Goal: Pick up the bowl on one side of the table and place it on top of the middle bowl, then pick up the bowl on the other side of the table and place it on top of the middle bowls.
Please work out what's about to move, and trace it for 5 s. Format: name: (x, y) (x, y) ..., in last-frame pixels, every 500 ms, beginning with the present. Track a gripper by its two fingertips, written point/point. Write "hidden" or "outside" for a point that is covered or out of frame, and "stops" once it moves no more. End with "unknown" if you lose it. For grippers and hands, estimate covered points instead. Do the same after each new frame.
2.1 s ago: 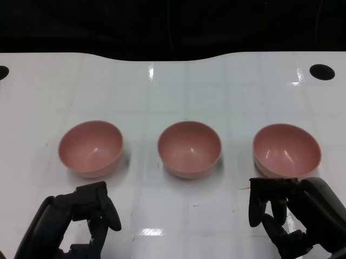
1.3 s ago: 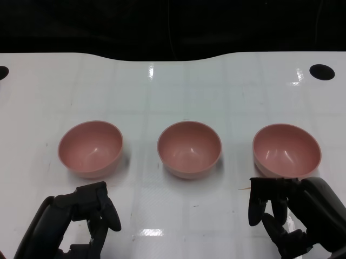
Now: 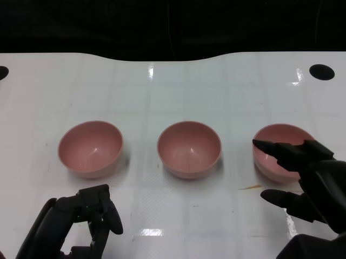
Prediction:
pink bowl: (287, 153) (287, 153) (287, 153) (287, 153) (287, 147) (277, 125) (249, 110) (209, 109) (194, 129) (194, 149) (194, 150)
left gripper: (106, 220)/(120, 233) (105, 222)/(119, 236) (106, 221)/(119, 235) (106, 219)/(119, 233) (107, 219)/(121, 233) (107, 217)/(121, 230) (108, 214)/(121, 228) (109, 214)/(122, 227) (112, 216)/(126, 230) (114, 219)/(129, 233) (117, 222)/(132, 236)
right gripper: (261, 194)/(252, 141) (265, 192)/(261, 129) (269, 189)/(263, 135) (271, 192)/(263, 152) (268, 180)/(261, 154) (260, 159)/(255, 140) (236, 148)/(232, 131) (203, 148)/(198, 130) (190, 166)/(185, 147) (191, 180)/(183, 160) (181, 187)/(166, 149)

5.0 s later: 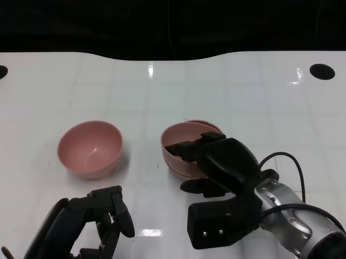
left gripper: (117, 222)/(132, 236) (117, 222)/(132, 236) (116, 223)/(131, 237) (116, 226)/(131, 238) (113, 225)/(127, 237) (109, 224)/(122, 235) (119, 225)/(131, 208) (118, 206)/(127, 155) (109, 188)/(116, 129) (101, 185)/(110, 140) (99, 182)/(107, 152)
right gripper: (180, 187)/(165, 148) (179, 183)/(160, 134) (187, 188)/(168, 137) (201, 197)/(185, 138) (226, 199)/(208, 166) (252, 201)/(230, 194) (265, 204)/(250, 213) (267, 206)/(257, 219) stops

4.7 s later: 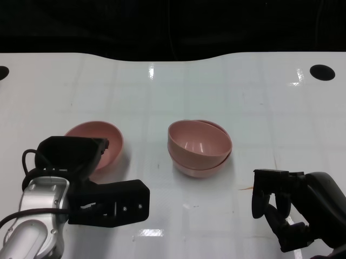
pink bowl: (91, 149) (88, 148) (92, 138) (105, 114) (119, 90) (148, 82) (179, 91) (190, 108) (194, 126) (197, 138) (198, 140)
left gripper: (97, 185)/(106, 148) (101, 180)/(107, 155) (108, 169)/(112, 152) (121, 149)/(124, 131) (133, 129)/(136, 111) (159, 122)/(160, 104) (180, 132)/(183, 112) (187, 144)/(192, 124) (188, 155)/(196, 136) (191, 164)/(212, 124) (193, 170)/(223, 105)
right gripper: (266, 206)/(256, 217) (264, 207)/(254, 219) (263, 207)/(253, 219) (262, 206)/(252, 218) (261, 205)/(251, 217) (260, 208)/(251, 220) (260, 210)/(250, 222) (259, 211)/(249, 223) stops

